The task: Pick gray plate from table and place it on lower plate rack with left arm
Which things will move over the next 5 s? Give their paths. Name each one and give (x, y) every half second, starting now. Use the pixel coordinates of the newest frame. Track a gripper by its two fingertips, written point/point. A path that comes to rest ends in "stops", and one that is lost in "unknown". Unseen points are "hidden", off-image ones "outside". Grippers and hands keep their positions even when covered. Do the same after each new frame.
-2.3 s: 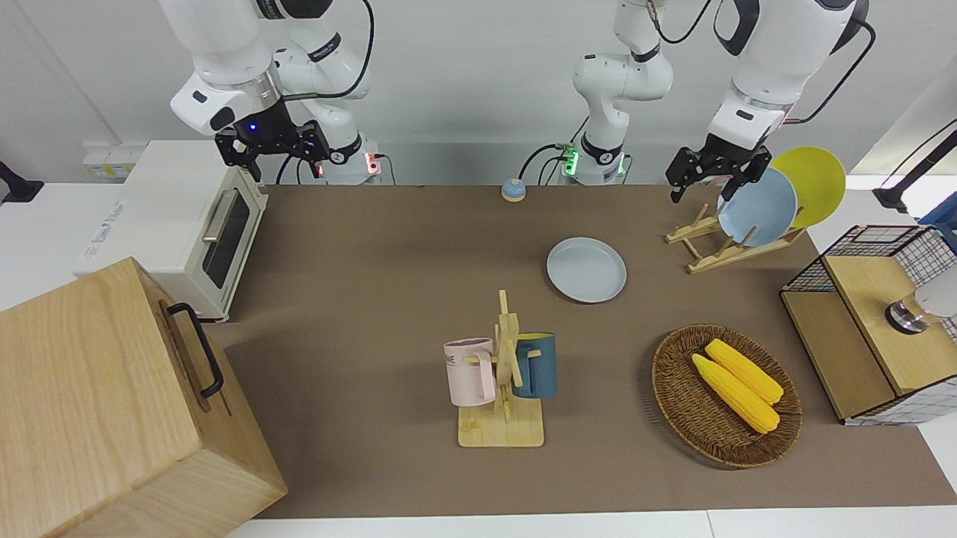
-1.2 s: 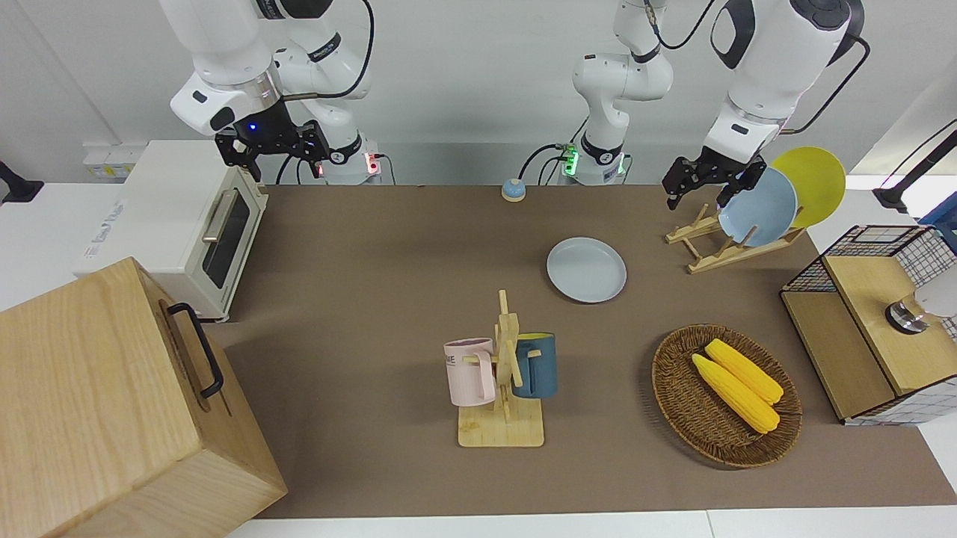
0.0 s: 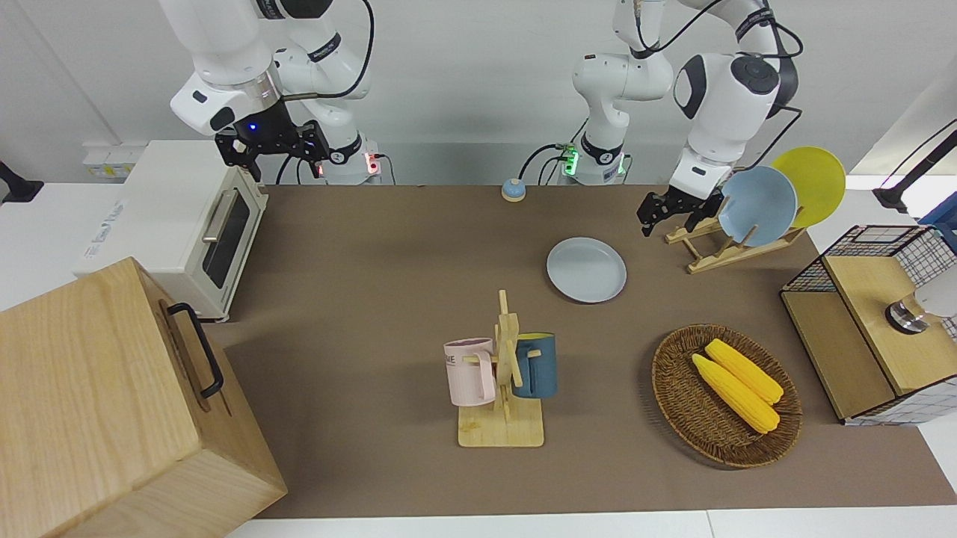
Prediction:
gray plate: (586, 269) (586, 269) (586, 269) (586, 269) (586, 269) (585, 270) (585, 271) (585, 271) (585, 269) (590, 259) (610, 225)
robot's left gripper: (648, 233)/(687, 229) (625, 237)/(661, 231) (611, 252)/(644, 245) (606, 261)/(638, 254) (603, 264)/(634, 258) (612, 265)/(621, 263) (616, 263)/(618, 263) (616, 263)/(618, 263) (617, 261)/(619, 261) (625, 248)/(626, 248) (648, 209)/(649, 209)

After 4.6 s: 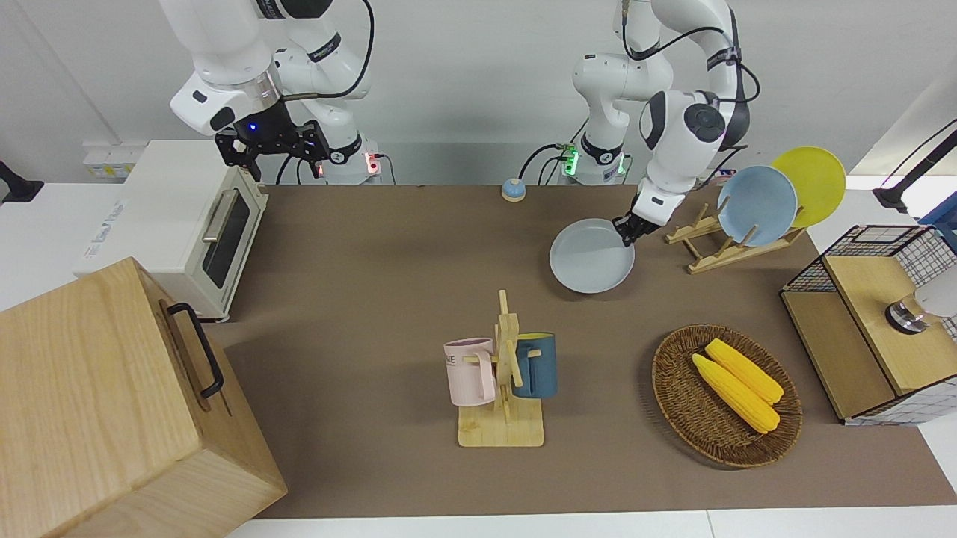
gray plate: (592, 256) (615, 218) (645, 204) (680, 193) (713, 191) (726, 198) (725, 205) (719, 220) (714, 228) stops
robot's left gripper: (627, 243)/(629, 243) (654, 201)/(655, 201) (678, 185)/(680, 184) (718, 166)/(720, 165) (757, 154)/(759, 153) (758, 163)/(760, 162) (753, 171)/(755, 169) (743, 186)/(745, 185) (736, 194)/(738, 192) (726, 203)/(745, 184) (718, 208)/(750, 177)

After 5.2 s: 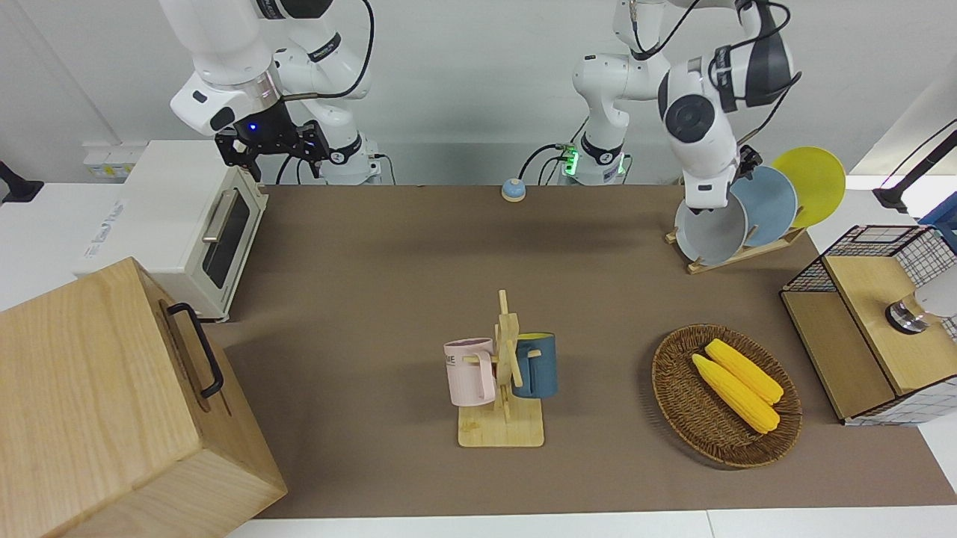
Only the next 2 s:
robot's left gripper: (712, 206)/(747, 177) (677, 202)/(716, 181) (658, 190)/(699, 184) (663, 183)/(707, 181) (670, 188)/(716, 186)

